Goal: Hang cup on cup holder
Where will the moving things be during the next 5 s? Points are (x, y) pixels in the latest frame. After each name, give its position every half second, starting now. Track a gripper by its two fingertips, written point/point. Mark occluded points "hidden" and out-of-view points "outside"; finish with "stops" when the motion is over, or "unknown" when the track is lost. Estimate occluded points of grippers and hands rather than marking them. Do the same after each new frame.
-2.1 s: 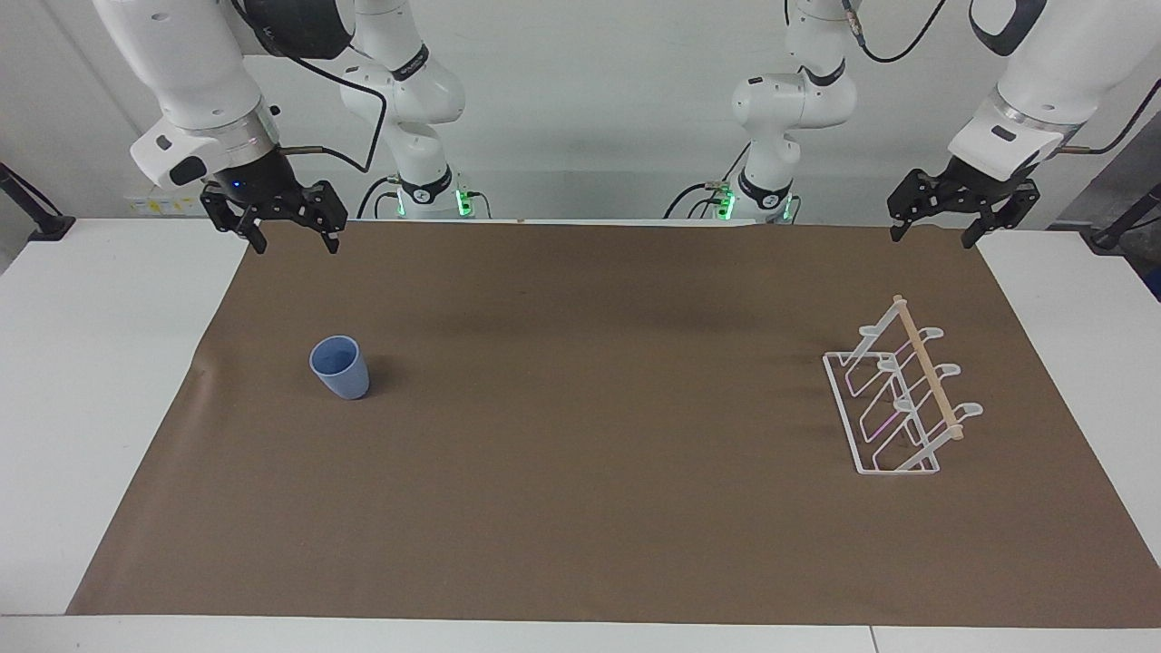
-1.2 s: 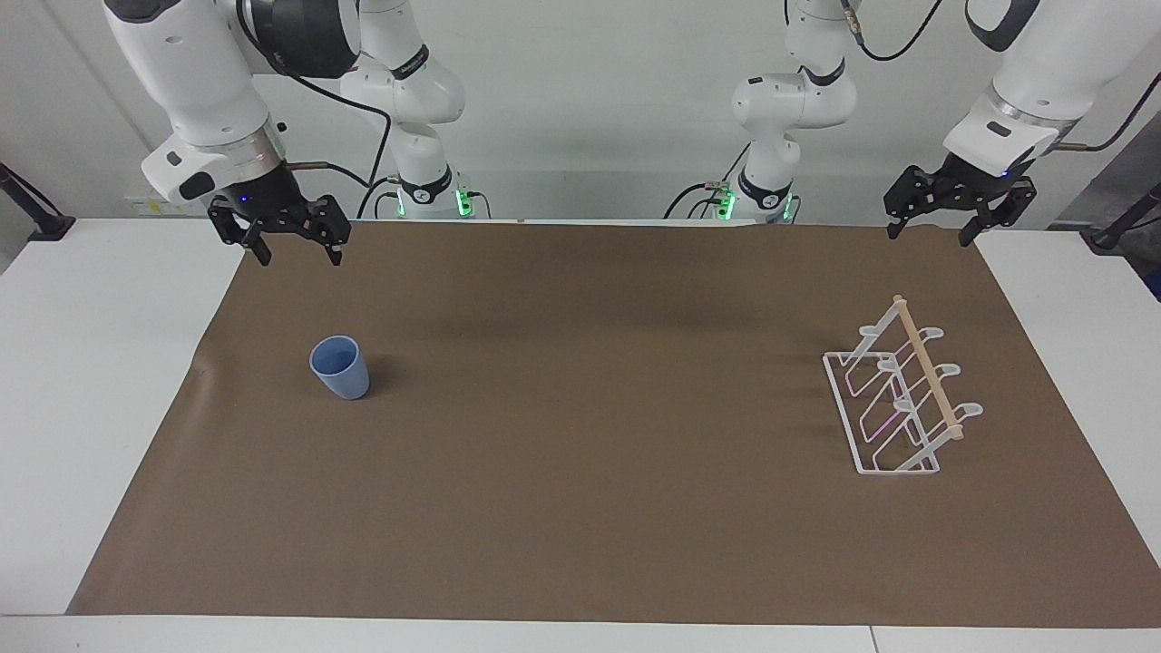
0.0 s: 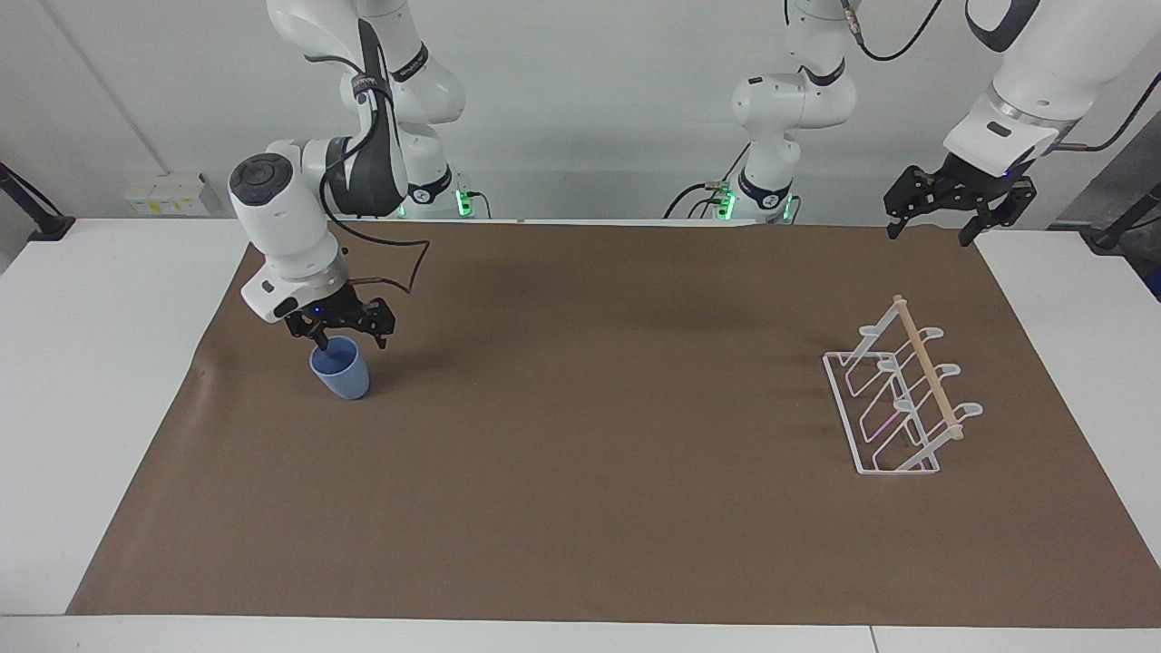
blue plastic cup: (339, 366) (339, 366) (339, 366) (341, 365) (329, 353) (307, 321) (324, 300) (505, 275) (682, 195) (746, 149) (767, 128)
robot's left gripper: (896, 233)/(962, 239) (896, 233)/(963, 239) (897, 233)/(964, 239) (897, 233)/(964, 238) (897, 233)/(964, 238) (897, 233)/(964, 238) (905, 233)/(972, 238) (896, 233)/(964, 240) (854, 222)/(916, 252) (855, 212)/(893, 260) (831, 192)/(841, 243)
robot's right gripper: (338, 356)/(390, 353) (342, 357)/(393, 354) (348, 360)/(389, 358) (364, 362)/(366, 362) (359, 359)/(361, 359) (328, 302)/(331, 302) (335, 288)/(338, 288) (524, 265)/(527, 263) (707, 169)/(710, 167) (760, 114)/(762, 112) (773, 103)/(776, 101)

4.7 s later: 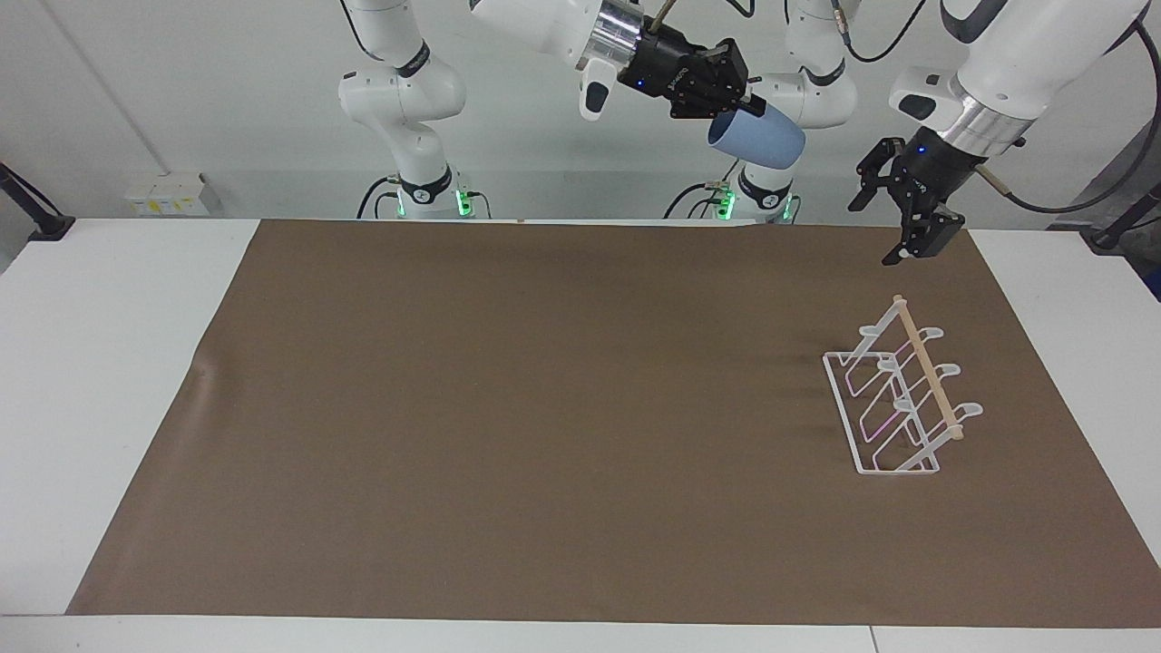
blue plastic cup: (757, 136) (776, 120) stops
robot's left gripper: (855, 207)/(877, 257) (803, 175)/(805, 226) (801, 144)/(798, 196) (811, 106)/(810, 156) (808, 111)/(808, 159) (803, 113)/(806, 159) (785, 111)/(788, 158) (771, 107)/(776, 154) (769, 115)/(773, 154) (769, 113)/(775, 152) (782, 122)/(790, 161)
robot's right gripper: (763, 112)/(765, 110) (779, 98)/(781, 96) (778, 100)/(780, 98) (779, 93)/(781, 91) (776, 95)/(778, 93) (776, 103)/(778, 102) (778, 102)/(780, 100) (778, 102)/(780, 100) (778, 101)/(780, 99) (760, 116)/(781, 99) (741, 125)/(776, 95)

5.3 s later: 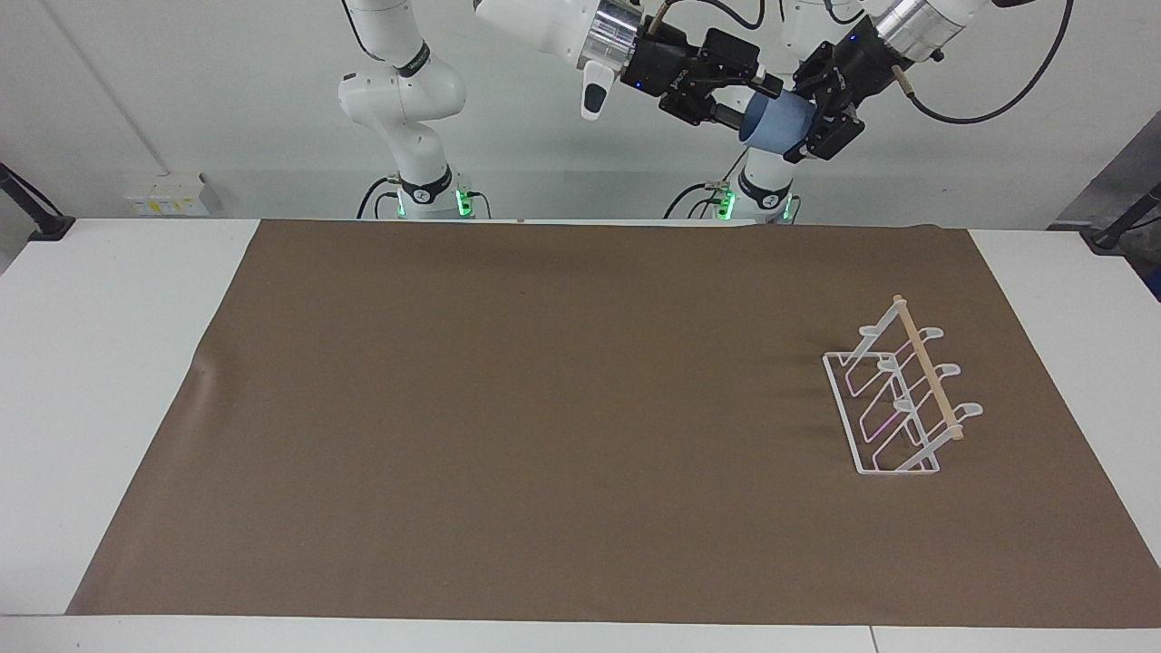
blue plastic cup: (786, 123) (821, 153) (849, 178) (898, 267) (902, 325) (902, 337) (927, 365) (930, 386) (924, 389) (920, 388) (902, 406)
robot's left gripper: (800, 138)/(812, 176) (841, 167)/(864, 202) (886, 216)/(910, 247) (904, 270)/(925, 304) (906, 308)/(927, 343) (907, 322)/(928, 357) (935, 347)/(954, 383) (943, 369)/(962, 404) (935, 372)/(953, 405) stops
robot's right gripper: (724, 148)/(764, 113) (626, 231)/(678, 196) (503, 263)/(555, 247) (417, 255)/(471, 250) (359, 267)/(412, 261) (337, 268)/(396, 263) stops

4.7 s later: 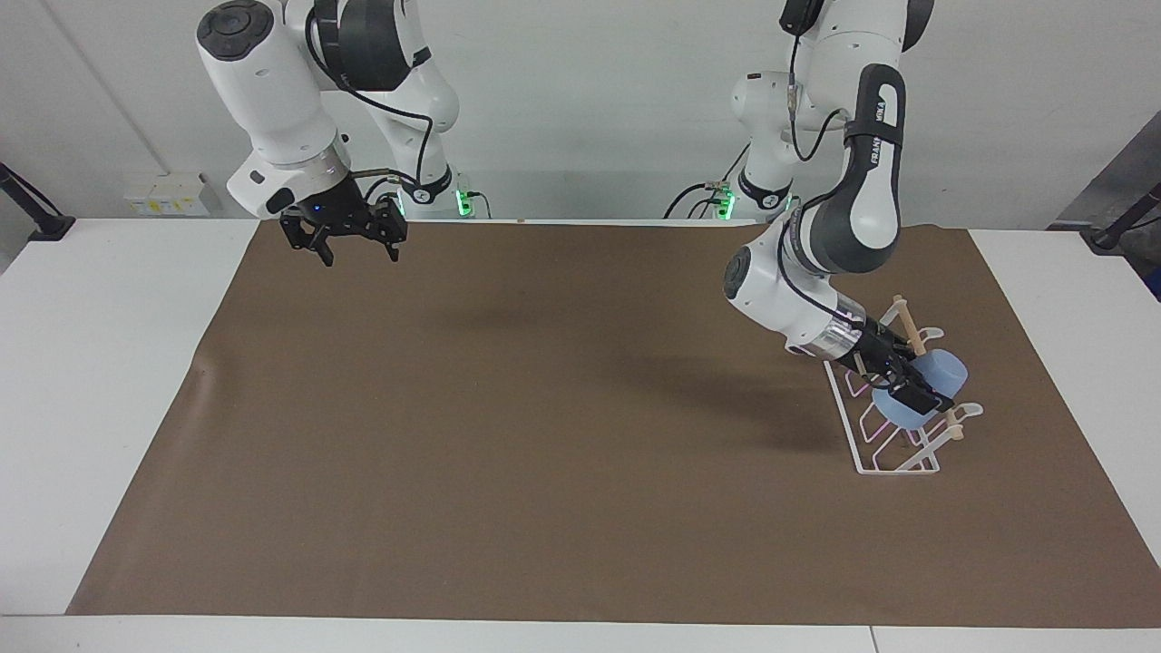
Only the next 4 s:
blue plastic cup: (920, 388) (894, 414) (879, 422) stops
robot's left gripper: (933, 372)/(951, 404) (928, 366)/(951, 405) (913, 349)/(944, 386) (873, 309)/(928, 333) (835, 247)/(900, 260) (840, 218)/(906, 231) (858, 215)/(924, 227) (862, 220)/(928, 231) (875, 216)/(943, 227)

